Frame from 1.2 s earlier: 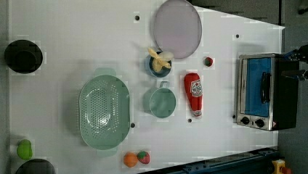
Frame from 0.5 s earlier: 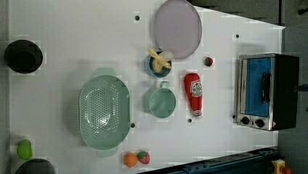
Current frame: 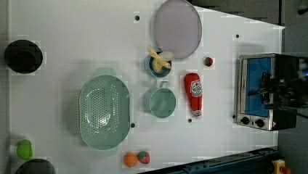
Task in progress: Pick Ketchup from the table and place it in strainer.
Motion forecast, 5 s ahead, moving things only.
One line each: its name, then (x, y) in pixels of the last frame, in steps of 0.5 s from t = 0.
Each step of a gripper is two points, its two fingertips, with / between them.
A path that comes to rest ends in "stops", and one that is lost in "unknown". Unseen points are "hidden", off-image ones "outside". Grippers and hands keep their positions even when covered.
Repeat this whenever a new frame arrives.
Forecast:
red ketchup bottle: (194, 94) (194, 94) (194, 94) (195, 93) (195, 93) (203, 91) (231, 85) (213, 83) (143, 105) (110, 112) (105, 112)
black robot gripper: (248, 94)/(252, 92) (224, 92)/(229, 90) (204, 91)/(210, 90) (197, 92)/(204, 91) (193, 94)/(201, 93) (195, 95)/(204, 94) (218, 89)/(225, 89) (197, 90)/(205, 91) (129, 110)/(138, 111) (99, 113)/(109, 113) (121, 109)/(131, 109)

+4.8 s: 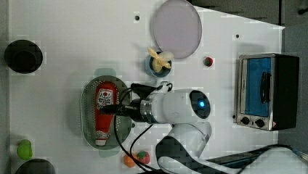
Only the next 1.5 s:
black robot gripper: (99, 110)/(110, 110) (153, 108)/(162, 108) (212, 103)/(215, 97) (276, 93)/(269, 72)

